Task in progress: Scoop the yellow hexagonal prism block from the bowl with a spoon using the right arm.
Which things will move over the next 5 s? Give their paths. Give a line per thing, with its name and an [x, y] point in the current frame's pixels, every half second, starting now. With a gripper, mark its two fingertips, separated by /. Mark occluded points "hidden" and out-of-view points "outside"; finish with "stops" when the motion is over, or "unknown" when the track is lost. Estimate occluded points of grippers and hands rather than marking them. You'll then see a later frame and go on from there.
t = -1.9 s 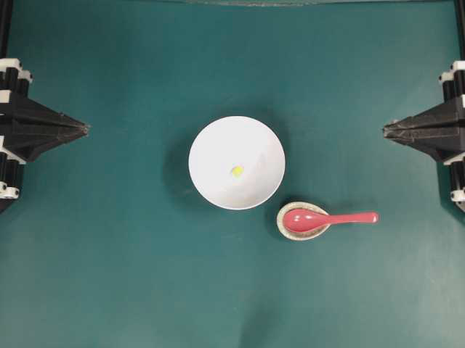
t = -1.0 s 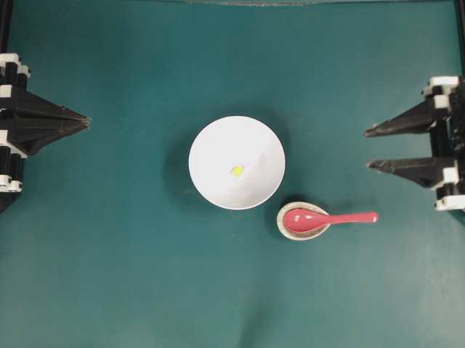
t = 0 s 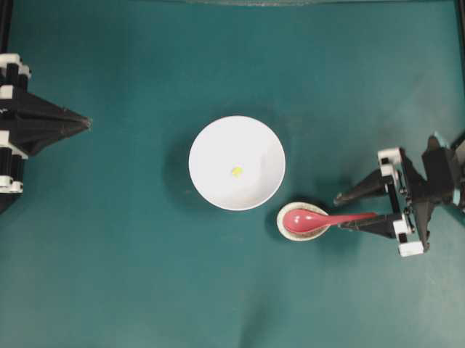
red spoon: [328, 220] [328, 220] [328, 220] [327, 220] [327, 220] [322, 212] [311, 193] [301, 173] [288, 169] [276, 167] [272, 167]
robot's right gripper: [348, 232]/[340, 191] [345, 241]/[338, 201] [339, 236]/[334, 197] [339, 238]/[334, 203] [338, 236]/[333, 203] [339, 233]/[335, 207] [336, 225]/[332, 197] [315, 186]/[316, 160] [300, 175]/[304, 151] [287, 177]/[293, 153] [280, 177]/[286, 154]

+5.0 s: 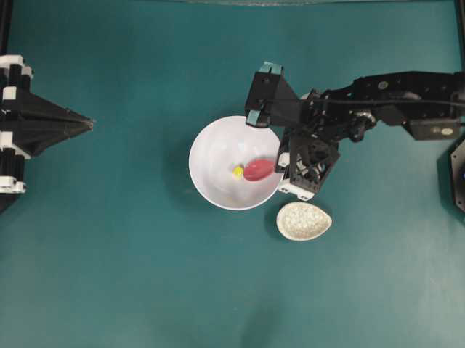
red spoon: [272, 167] [260, 163] [244, 155] [252, 154] [268, 156] [281, 164] [272, 165] [260, 163] [245, 156] [237, 152] [236, 153]
yellow hexagonal block: [237, 171] [227, 167] [209, 164] [224, 166] [248, 169] [248, 169] [246, 168] [239, 165] [221, 157] [210, 152] [204, 151]
robot's right gripper: [280, 177]/[286, 154] [264, 173]/[270, 150] [246, 163]/[251, 139] [242, 161]/[248, 137] [276, 164]/[282, 140] [289, 173]/[299, 150] [281, 176]/[291, 154] [266, 175]/[276, 153] [246, 165]/[256, 143] [236, 159]/[246, 137] [239, 161]/[248, 139]

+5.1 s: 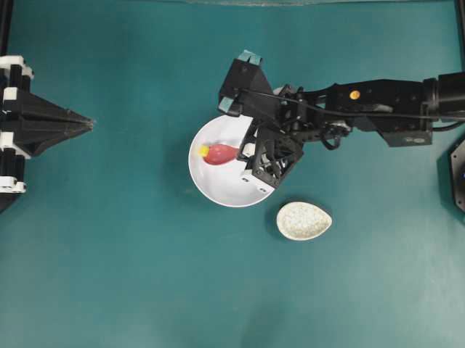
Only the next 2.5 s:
red spoon: [235, 153] [236, 153] [235, 152] [233, 152] [236, 156] [254, 142]
yellow hexagonal block: [203, 151] [200, 146] [200, 147] [203, 151] [204, 157] [221, 142]
robot's right gripper: [237, 162]/[246, 140] [238, 162]/[247, 139] [238, 161]/[246, 138] [237, 161]/[245, 138] [244, 172]/[247, 145] [268, 159]/[270, 130]

